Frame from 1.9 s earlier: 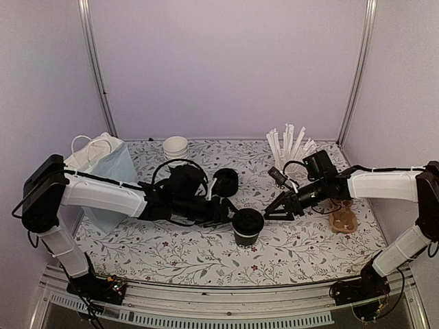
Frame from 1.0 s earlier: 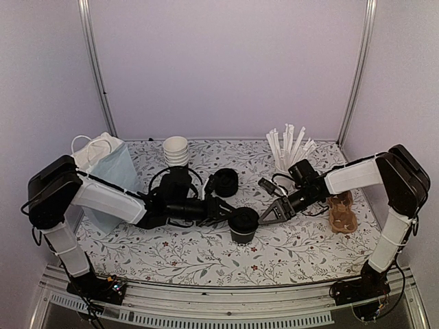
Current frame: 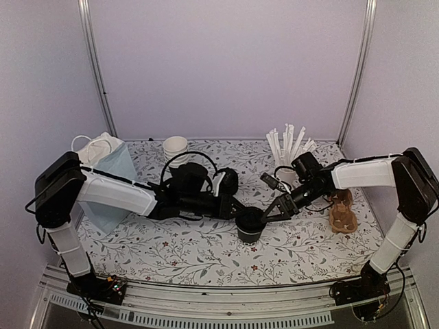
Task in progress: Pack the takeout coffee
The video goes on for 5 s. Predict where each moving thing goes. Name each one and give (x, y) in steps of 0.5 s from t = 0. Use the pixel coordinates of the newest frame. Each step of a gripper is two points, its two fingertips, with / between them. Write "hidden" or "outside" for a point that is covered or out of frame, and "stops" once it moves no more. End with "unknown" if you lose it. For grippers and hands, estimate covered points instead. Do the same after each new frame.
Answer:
robot's left gripper: (241, 212)/(247, 212) (248, 214)/(253, 216) (228, 210)/(238, 211) (230, 229)/(238, 228) (232, 227)/(240, 225) (239, 224)/(246, 222) (239, 225)/(245, 222) (239, 224)/(243, 222) (239, 222)/(241, 221) (237, 213)/(242, 212) (233, 204)/(242, 203)
robot's right gripper: (262, 220)/(263, 218) (263, 218)/(265, 216) (263, 218)/(265, 217) (270, 208)/(272, 205) (274, 215)/(275, 213) (273, 219)/(274, 217) (272, 221)/(273, 220) (272, 222)/(273, 222) (269, 224)/(270, 225) (269, 225)/(269, 225) (270, 227)/(271, 225)

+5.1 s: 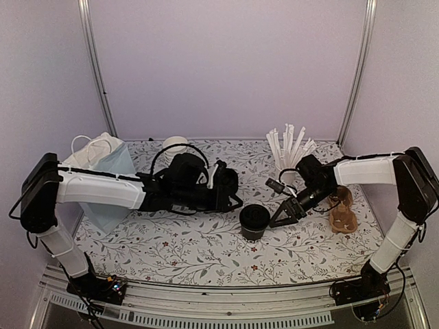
black lidded coffee cup: (254, 223) (253, 224) (254, 226) (255, 228) (255, 228) (257, 229) stops
robot's left gripper: (232, 205)/(242, 204) (235, 216)/(247, 215) (245, 209)/(257, 208) (235, 208)/(247, 207) (229, 225)/(240, 220) (240, 218)/(250, 214) (247, 217)/(256, 213) (230, 220)/(239, 214) (239, 232)/(246, 226) stops
robot's right gripper: (270, 226)/(271, 223) (266, 216)/(268, 210) (271, 229)/(271, 223) (279, 226)/(279, 221) (271, 211)/(273, 207) (270, 221)/(270, 218) (274, 225)/(274, 221) (277, 217)/(278, 215) (275, 219)/(276, 218) (274, 217)/(275, 217) (271, 217)/(272, 218)

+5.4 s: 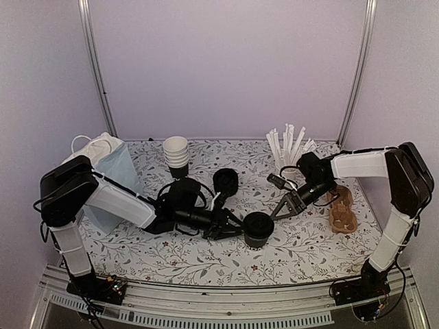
robot's left gripper: (240, 231)/(245, 227) (240, 194)/(248, 191) (232, 223)/(240, 218) (243, 229)/(249, 224) (242, 220)/(248, 215) (242, 224)/(246, 221) (244, 230)/(246, 228) (245, 229)/(247, 228) (240, 214)/(245, 213) (243, 199)/(253, 200) (245, 205)/(262, 223)
robot's right gripper: (271, 219)/(272, 219) (274, 222)/(274, 220) (275, 220)/(276, 218) (272, 219)/(273, 218) (272, 219)/(273, 217) (272, 219)/(273, 217) (272, 218)/(273, 217) (273, 218)/(274, 218) (273, 218)/(275, 217) (275, 217)/(277, 214) (286, 208)/(287, 197)

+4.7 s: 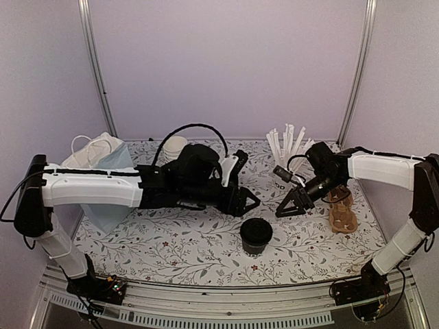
black lidded coffee cup: (256, 236) (256, 236) (256, 236) (256, 236) (255, 232) (224, 209) (201, 190) (193, 181) stops
robot's left gripper: (243, 196)/(259, 204) (241, 197)/(260, 215) (249, 204)/(265, 229) (252, 211)/(267, 237) (248, 215)/(261, 234) (233, 200)/(246, 215) (181, 178)/(197, 187) (183, 170)/(200, 177) (182, 168)/(201, 175) (173, 145)/(195, 152) (121, 135)/(148, 141)
robot's right gripper: (277, 215)/(278, 211) (297, 200)/(301, 186) (310, 194)/(318, 181) (310, 193)/(319, 180) (311, 192)/(320, 180) (310, 193)/(319, 181) stops

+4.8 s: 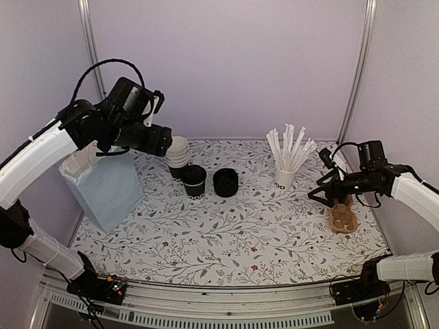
light blue paper bag: (104, 184) (104, 184) (104, 184) (104, 184) (104, 184) (104, 184) (106, 185) (125, 188) (165, 205) (207, 224) (247, 241)
robot's left gripper: (146, 137)/(171, 143) (102, 141)/(127, 145) (102, 146)/(119, 150) (136, 137)/(154, 140) (101, 132)/(128, 136) (100, 147)/(117, 151) (126, 157)/(126, 157) (142, 171)/(142, 171) (167, 199)/(167, 199) (257, 204)/(257, 204) (271, 189)/(277, 200)
robot's right gripper: (309, 195)/(318, 183) (309, 195)/(318, 183) (309, 195)/(318, 183) (309, 195)/(318, 183) (309, 195)/(318, 183) (309, 196)/(318, 183) (309, 196)/(317, 184) (309, 196)/(317, 184) (309, 196)/(318, 184) (321, 202)/(331, 188) (348, 190)/(359, 184)

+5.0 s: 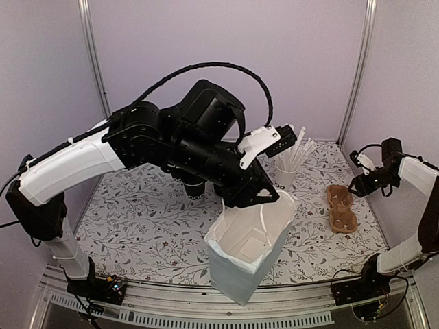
light blue paper bag: (250, 241) (250, 239) (250, 239) (250, 239) (241, 237) (238, 230) (239, 225) (239, 221) stops
brown cardboard cup carrier: (341, 209) (341, 209) (340, 210) (333, 217) stops
robot's left gripper: (271, 187)/(277, 200) (192, 152)/(199, 178) (204, 200)/(220, 220) (211, 202)/(226, 214) (223, 200)/(226, 202) (229, 187)/(229, 188) (225, 178)/(235, 188) (224, 177)/(234, 186) (223, 180)/(232, 190) (221, 182)/(230, 192) (221, 183)/(230, 193)
robot's right gripper: (349, 189)/(360, 183) (350, 193)/(363, 188) (344, 191)/(353, 189) (318, 202)/(325, 197) (322, 194)/(330, 185) (329, 213)/(334, 204) (331, 217)/(336, 210) (331, 220)/(335, 213) (331, 216)/(335, 209) (330, 218)/(334, 211) (328, 218)/(331, 212)

